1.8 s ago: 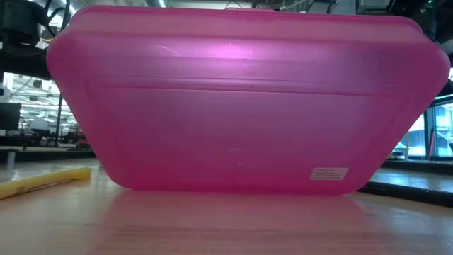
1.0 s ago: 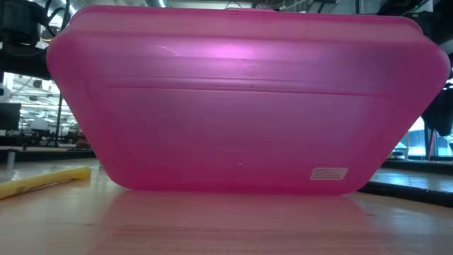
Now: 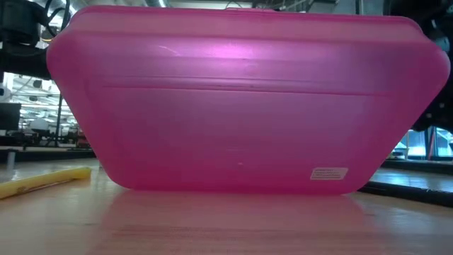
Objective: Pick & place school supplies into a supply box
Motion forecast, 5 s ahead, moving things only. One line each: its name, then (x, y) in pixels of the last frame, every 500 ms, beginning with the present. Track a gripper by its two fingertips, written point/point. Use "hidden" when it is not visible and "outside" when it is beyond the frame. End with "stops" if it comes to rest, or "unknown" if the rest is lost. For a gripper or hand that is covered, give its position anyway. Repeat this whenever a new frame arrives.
black marker: hidden hidden hidden hidden (447, 176) (444, 176) (443, 176) (443, 176) (443, 176) (446, 177) (427, 176)
right gripper: outside outside outside outside (410, 175)/(421, 179) (387, 171)/(398, 174) (408, 147)/(419, 148) (429, 159)/(445, 166) (436, 170)/(449, 176) (439, 176)/(449, 180) (419, 176)/(429, 179)

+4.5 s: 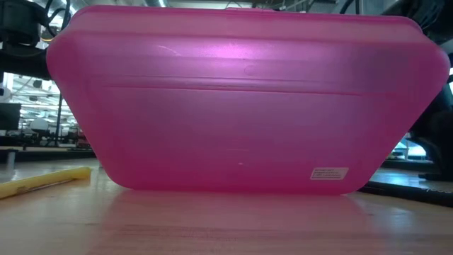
pink plastic supply box: (248, 99) (248, 99) (248, 99) (248, 99) (248, 99) (248, 99) (250, 99) (259, 98) (269, 97) stops
black marker: (446, 177) (427, 176) (420, 175) hidden hidden hidden hidden hidden hidden hidden hidden
right gripper: (439, 176)/(449, 180) (419, 176)/(429, 179) (411, 176)/(420, 178) outside outside outside outside outside outside outside outside

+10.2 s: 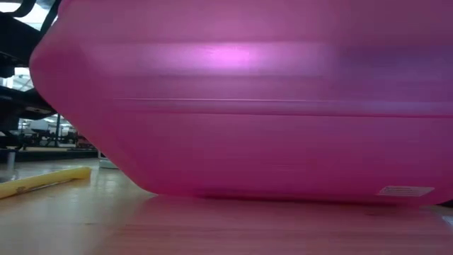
pink plastic supply box: (270, 98) (270, 98) (270, 98) (270, 98) (270, 98) (270, 98) (260, 101) (261, 93) stops

